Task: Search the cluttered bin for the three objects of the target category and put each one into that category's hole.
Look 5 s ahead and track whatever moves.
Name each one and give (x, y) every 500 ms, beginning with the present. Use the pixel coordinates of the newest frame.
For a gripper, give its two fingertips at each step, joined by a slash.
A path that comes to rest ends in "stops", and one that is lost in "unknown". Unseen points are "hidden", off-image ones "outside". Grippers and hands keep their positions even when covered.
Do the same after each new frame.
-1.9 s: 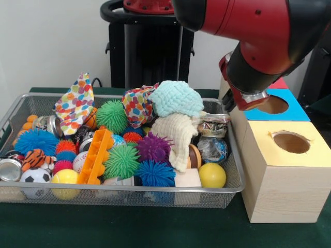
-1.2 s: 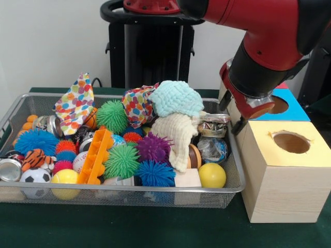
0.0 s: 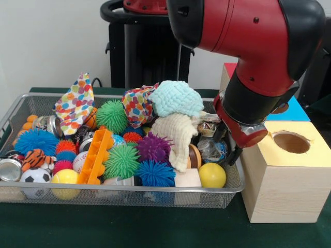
crushed clear plastic bottle: (213, 150) (213, 150) (212, 151) (212, 151) (213, 151) (212, 148) (211, 146) (209, 140) (206, 134) (204, 135) (201, 137)
crushed gold can: (214, 126) (214, 126) (213, 127) (213, 127) (213, 126) (213, 123) (212, 121) (210, 116) (208, 111) (208, 112) (207, 116)
gripper: (223, 157)/(213, 140) (216, 159)/(206, 143) (215, 164)/(206, 148) (214, 164)/(205, 148) (216, 165)/(208, 148) (216, 159)/(210, 141) (215, 157)/(209, 139) (211, 147)/(207, 129) (209, 138)/(205, 121) (208, 140)/(204, 123) (203, 139)/(201, 131)

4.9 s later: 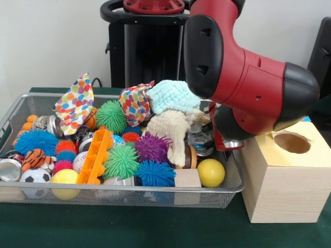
crushed clear plastic bottle: (201, 137) (200, 138) (200, 137) (201, 113) (229, 39) (237, 45) (209, 153) stops
cream knitted cloth: (171, 132) (171, 132) (171, 132) (169, 113) (178, 122) stops
crushed gold can: (207, 116) (207, 116) (207, 116) (211, 104) (208, 109) stops
gripper: (204, 141)/(201, 128) (202, 139)/(200, 131) (202, 139)/(200, 131) (205, 116)/(204, 108) (235, 39)/(234, 30) (250, 27)/(249, 18) (236, 84)/(236, 84) (231, 92)/(231, 92) (231, 93)/(231, 93) (229, 99)/(229, 99) (229, 117)/(221, 98)

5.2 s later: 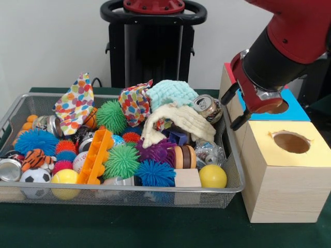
gripper: (228, 120)/(221, 101) (222, 129)/(214, 110) (211, 142)/(203, 124) (205, 153)/(197, 136) (202, 162)/(194, 145) (203, 159)/(195, 142) (204, 155)/(197, 139) stops

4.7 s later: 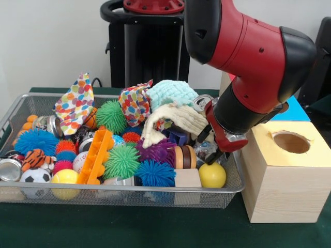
gripper: (204, 156)/(197, 140) (204, 154)/(198, 137) (205, 152)/(198, 136) (204, 151)/(197, 135) (204, 151)/(197, 135) (200, 144)/(200, 144) (200, 144)/(200, 144) (203, 132)/(203, 132) (214, 100)/(214, 100) (221, 97)/(221, 97) (222, 128)/(215, 110)

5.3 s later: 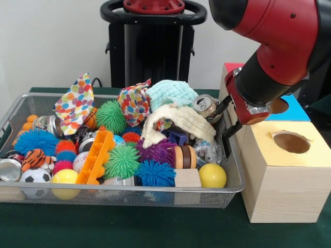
crushed clear plastic bottle: (208, 152) (208, 152) (208, 152) (208, 152) (208, 153) (209, 153) (206, 148) (205, 149) (204, 149) (204, 164) (209, 164)
cream knitted cloth: (178, 122) (178, 122) (178, 122) (178, 122) (178, 122) (178, 122) (178, 122) (173, 122) (170, 123) (173, 127) (173, 127)
gripper: (222, 129)/(215, 111) (220, 131)/(213, 114) (217, 138)/(210, 121) (215, 145)/(207, 128) (207, 164)/(199, 147) (209, 163)/(201, 147) (204, 148)/(198, 132) (187, 143)/(183, 127) (183, 149)/(180, 133) (189, 173)/(186, 158) (198, 175)/(194, 161)

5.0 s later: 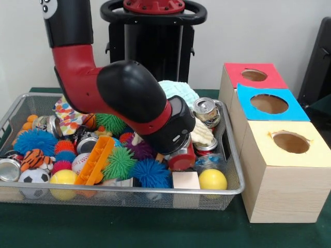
crushed clear plastic bottle: (209, 164) (210, 159) (212, 155) (217, 145) (227, 129) (238, 113) (237, 89) (236, 76) (254, 78) (278, 82) (292, 83)
gripper: (198, 175)/(194, 161) (205, 173)/(200, 161) (208, 174)/(203, 161) (225, 162)/(219, 150) (242, 145)/(235, 135) (247, 132)/(239, 122) (248, 108)/(238, 98) (246, 94)/(236, 85) (260, 95)/(249, 86) (297, 101)/(285, 94) (296, 98)/(283, 91)

